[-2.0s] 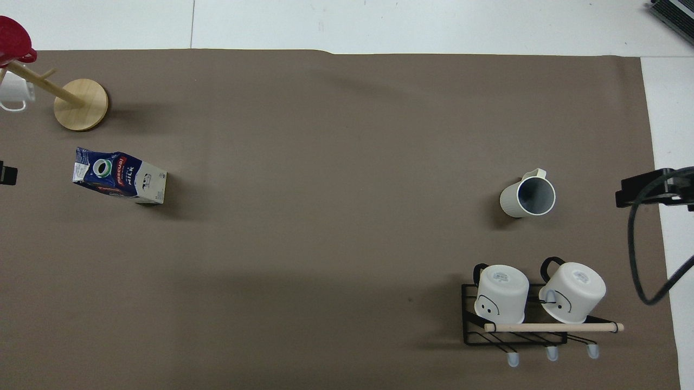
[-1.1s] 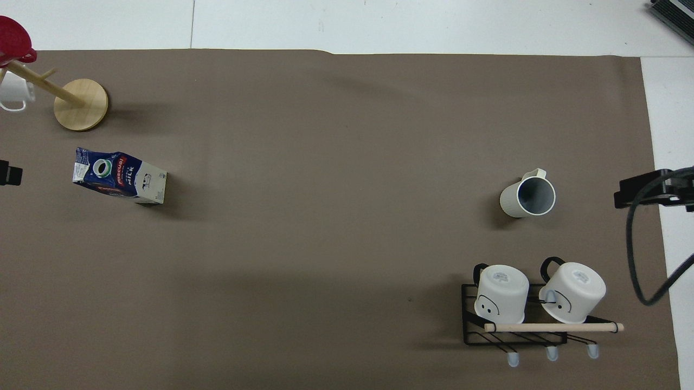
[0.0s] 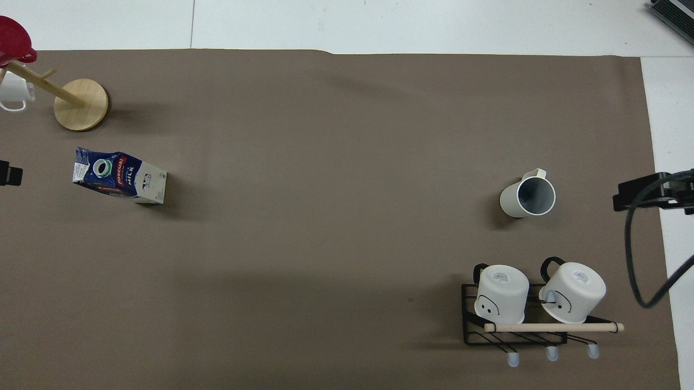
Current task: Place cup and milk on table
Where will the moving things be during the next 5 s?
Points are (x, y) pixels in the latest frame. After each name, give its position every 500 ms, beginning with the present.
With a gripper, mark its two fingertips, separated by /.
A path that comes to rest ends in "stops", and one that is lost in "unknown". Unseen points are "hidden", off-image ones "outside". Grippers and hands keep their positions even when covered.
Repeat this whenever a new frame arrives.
white cup with grey interior: (528, 196) (528, 196) (528, 196) (528, 196) (528, 196) (528, 196) (528, 196) (526, 187) (507, 181) hidden hidden
robot's right gripper: (688, 206)/(621, 203) (687, 207)/(620, 204) (651, 192)/(590, 187) (573, 193)/(524, 189) (538, 188)/(497, 183) (531, 194)/(492, 190) (520, 193)/(497, 191) (509, 185)/(507, 185) (495, 175)/(493, 174) (432, 193)/(430, 192) (395, 199)/(393, 199)

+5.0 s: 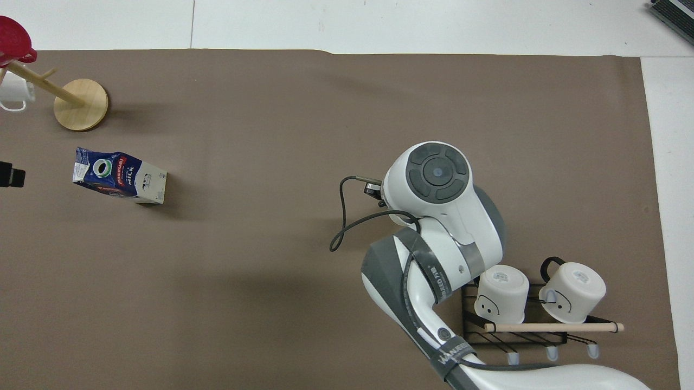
robot's left gripper: (10, 177)/outside (11, 179)/outside (12, 180)/outside (12, 181)/outside (12, 179)/outside (59, 134)/outside (86, 126)/(32, 123) (101, 135)/(50, 132) (111, 144)/(63, 141) (114, 143)/(66, 140) (119, 153)/(72, 150)
robot's right gripper: (393, 200)/(392, 199) (370, 208)/(368, 208) (363, 213)/(361, 212) (368, 218)/(349, 213) (402, 202)/(358, 193) (481, 204)/(431, 200) (574, 191)/(521, 186) (628, 181)/(568, 177) (667, 197)/(598, 193) (678, 207)/(608, 203) (693, 207)/(623, 202)

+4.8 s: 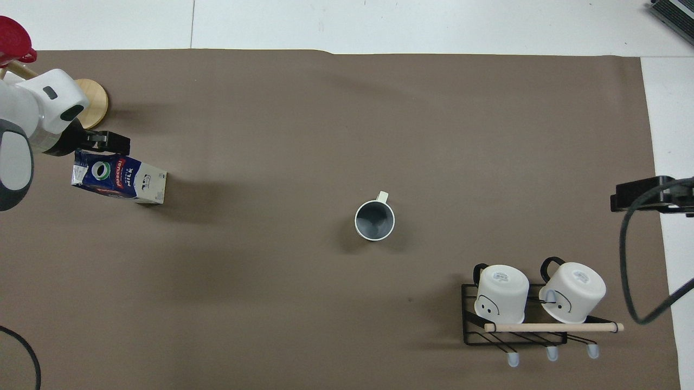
blue and white milk carton: (119, 178) (119, 177) (121, 175) (127, 172) (183, 164) (275, 173) (307, 195) (310, 198) (317, 201) stops
robot's left gripper: (116, 146)/(69, 143) (119, 154)/(72, 153) (129, 162)/(82, 161) (119, 168)/(92, 168) (170, 150)/(147, 149) (273, 162)/(251, 164) (313, 190)/(292, 191) (314, 192)/(294, 192) (327, 197)/(307, 197) (338, 197)/(297, 197) (244, 163)/(191, 165)

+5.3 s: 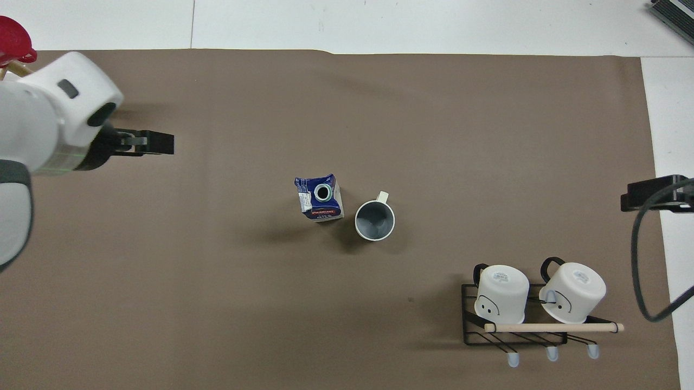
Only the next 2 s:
robot's left gripper: (168, 145)/(109, 145) (84, 134)/(17, 135) (54, 141)/outside (48, 154)/outside (48, 153)/outside

